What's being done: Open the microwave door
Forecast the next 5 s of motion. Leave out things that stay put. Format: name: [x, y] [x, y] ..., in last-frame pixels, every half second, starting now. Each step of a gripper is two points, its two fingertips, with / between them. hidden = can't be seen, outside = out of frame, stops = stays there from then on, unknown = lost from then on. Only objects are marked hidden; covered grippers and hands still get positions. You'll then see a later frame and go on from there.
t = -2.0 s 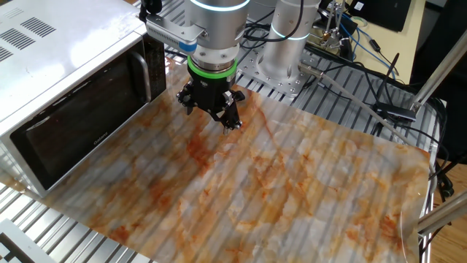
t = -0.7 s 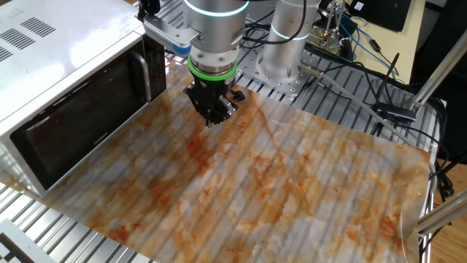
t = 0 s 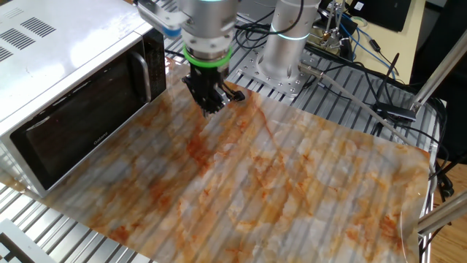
gripper: [207, 114]/[207, 114] [205, 107]/[205, 107] [204, 108]/[203, 105] [203, 107]/[203, 106] [203, 106]/[203, 106] [203, 106]/[203, 106] [203, 106]/[203, 106] [201, 104]/[201, 104] [194, 91]/[194, 91] [187, 80]/[187, 80] [180, 77]/[181, 74]

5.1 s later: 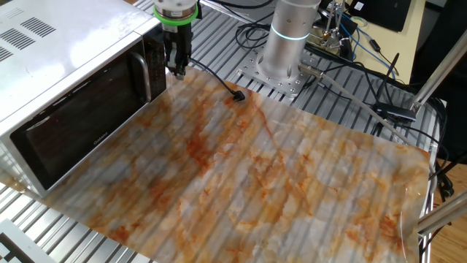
gripper: [178, 75]/[179, 73] [175, 75]/[177, 71] [174, 76]/[178, 71] [173, 78]/[180, 68] [172, 78]/[180, 68] [169, 80]/[177, 70] [161, 82]/[170, 71] [151, 79]/[160, 69] [144, 75]/[153, 66] [138, 72]/[149, 63] [138, 71]/[148, 62]

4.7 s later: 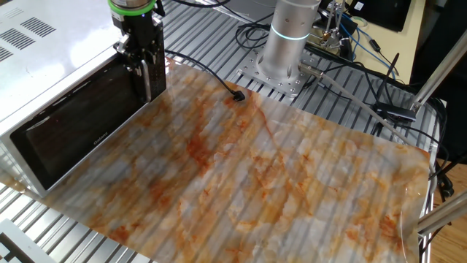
gripper: [138, 72]/[148, 62] [138, 71]/[148, 62] [142, 68]/[146, 66] [142, 69]/[147, 65] [142, 68]/[146, 66] [142, 68]/[145, 66] [142, 68]/[145, 66] [143, 69]/[147, 67] [143, 69]/[147, 67] [144, 70]/[147, 68] [149, 74]/[153, 72]

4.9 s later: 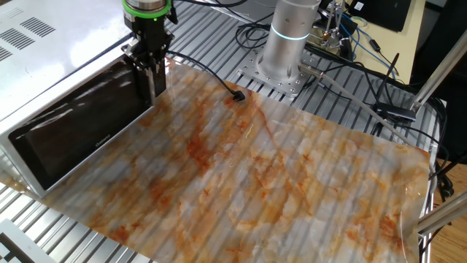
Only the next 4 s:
gripper: [147, 72]/[151, 70] [151, 75]/[155, 73] [149, 78]/[156, 74] [154, 81]/[168, 72] [175, 84]/[186, 72] [194, 81]/[195, 76] [205, 78]/[205, 78] [216, 77]/[216, 77] [220, 77]/[220, 77]

